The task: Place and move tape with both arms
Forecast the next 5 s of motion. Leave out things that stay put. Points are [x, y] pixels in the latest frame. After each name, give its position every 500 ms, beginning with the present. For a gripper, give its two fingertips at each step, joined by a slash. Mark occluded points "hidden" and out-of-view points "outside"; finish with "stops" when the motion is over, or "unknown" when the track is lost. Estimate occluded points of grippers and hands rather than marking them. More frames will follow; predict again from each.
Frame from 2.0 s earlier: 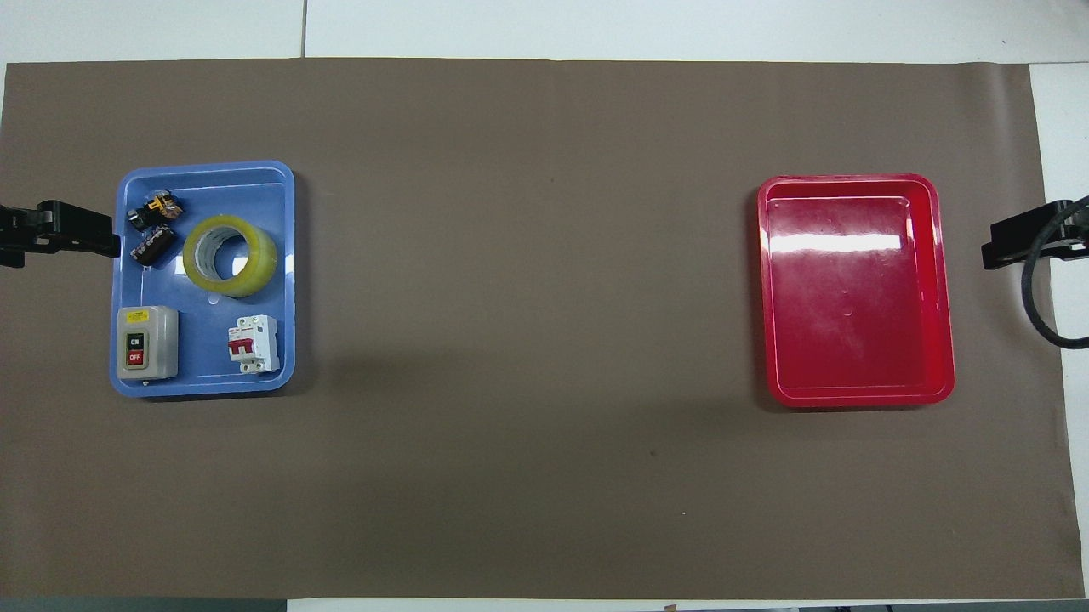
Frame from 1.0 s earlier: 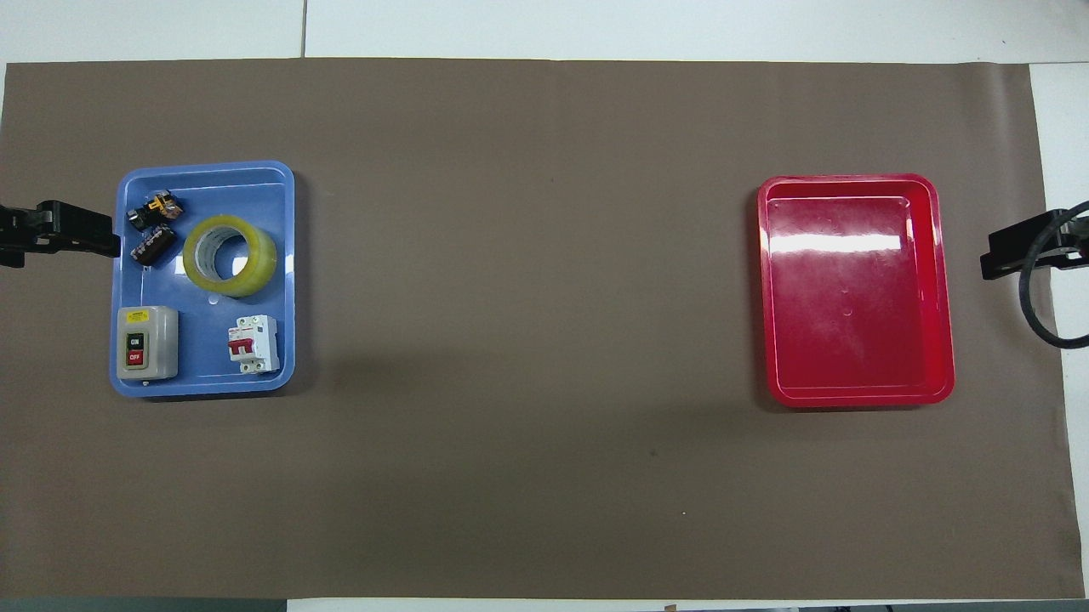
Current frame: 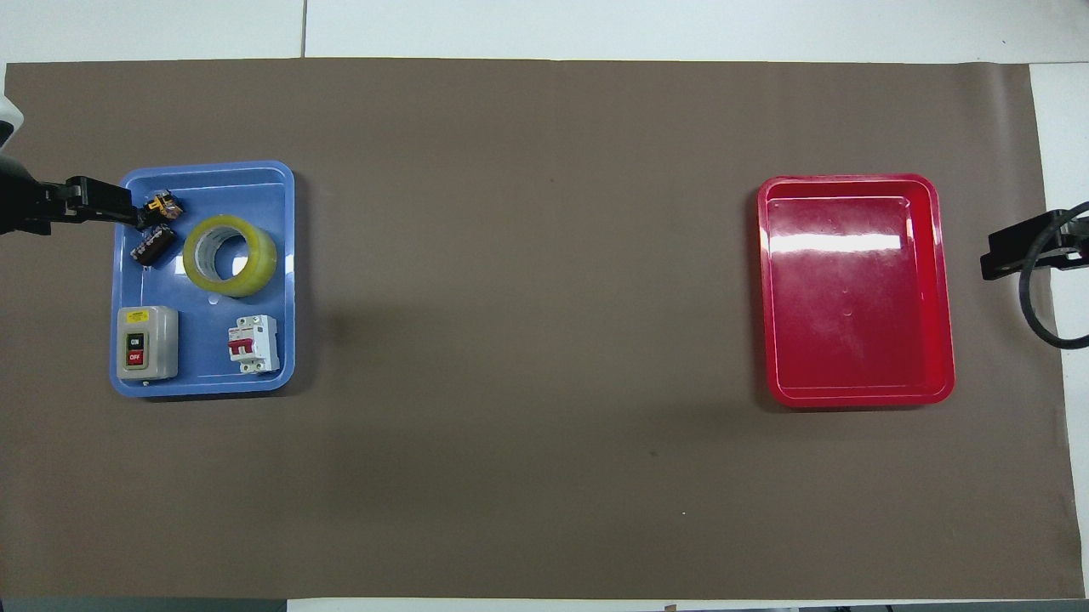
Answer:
yellow tape roll: [230, 255] [230, 255] [230, 255] [230, 255] [228, 253] [222, 246] [282, 233] [409, 250] [487, 282] [519, 300] [527, 304]
robot's left gripper: [124, 214]/[40, 224] [180, 193]/[110, 201] [198, 218]/[134, 225] [216, 248]/[155, 254] [204, 258]/[190, 259] [198, 251]/[185, 252] [233, 235]/[218, 237] [390, 257]/[375, 261] [461, 287]/[448, 291] [494, 304]/[481, 307] [511, 302]/[470, 312]
robot's right gripper: outside/[992, 267] outside/[992, 267] outside/[992, 267] outside/[992, 267] outside/[992, 267] outside/[992, 267] outside/[992, 267] outside/[992, 267] outside/[1001, 232] outside/[994, 231] [1053, 232]/[956, 232]

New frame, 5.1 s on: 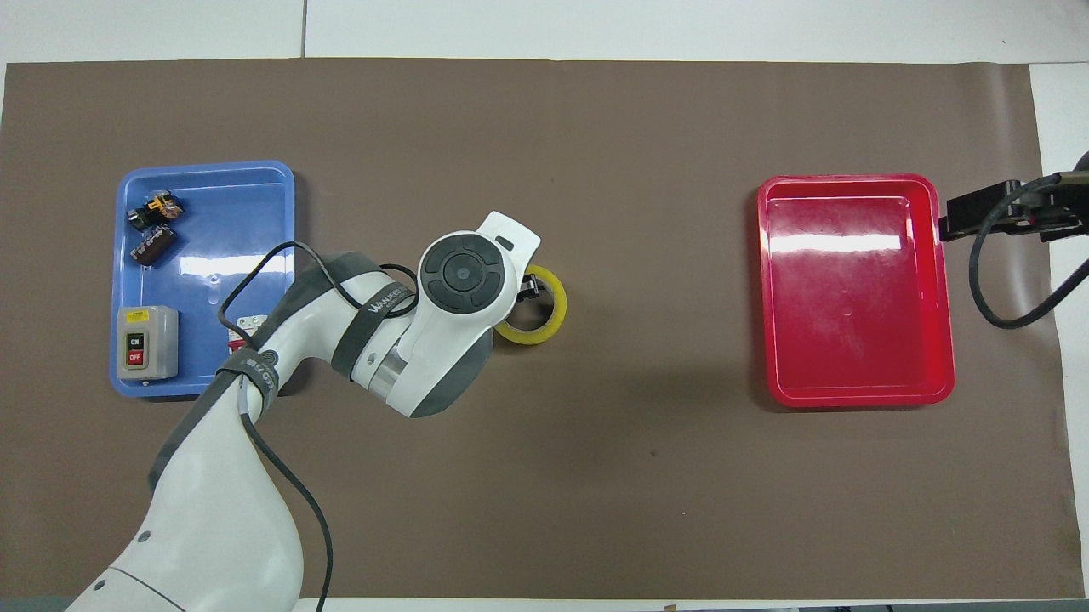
yellow tape roll: [528, 304] [528, 304] [528, 304] [528, 304] [528, 304] [528, 304] [528, 304] [528, 305] [587, 278] [695, 226] [856, 242]
robot's left gripper: [509, 293]/[459, 306] [412, 250]/[345, 265] [300, 235]/[226, 247] [202, 241]/[124, 252] [154, 248]/[71, 262] [109, 265]/[21, 277] [93, 265]/[1, 278] [94, 271]/[2, 283] [87, 268]/outside stops
robot's right gripper: [1043, 229]/[947, 229] [827, 210]/[745, 208] [667, 241]/[596, 237] [584, 281]/[521, 284] [587, 294]/[529, 304] [575, 297]/[540, 303] [572, 298]/[544, 303] [570, 300]/[547, 304] [575, 293]/[562, 295] [738, 232]/[720, 232] [895, 239]/[879, 241]

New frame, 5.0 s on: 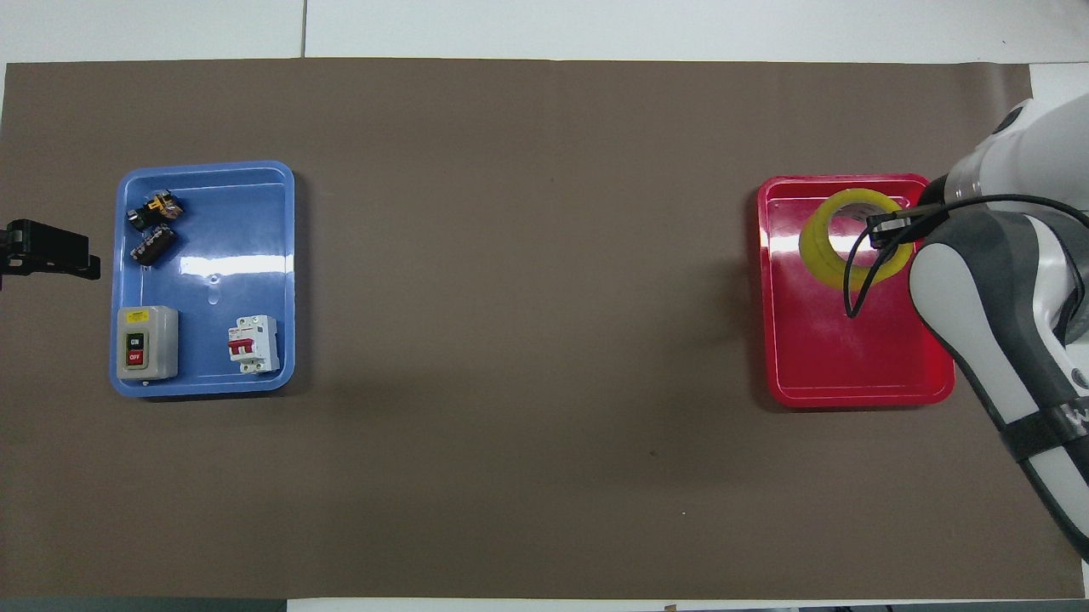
yellow tape roll: [856, 240] [864, 279] [860, 294] [851, 297] stops
robot's right gripper: [893, 237]/[876, 240] [898, 276]/[883, 278] [895, 290]/[880, 292] [883, 292]/[869, 294] [910, 274]/[856, 280] [925, 244]/[853, 235] [1071, 258]/[975, 235] outside/[997, 259] outside/[992, 270] stops

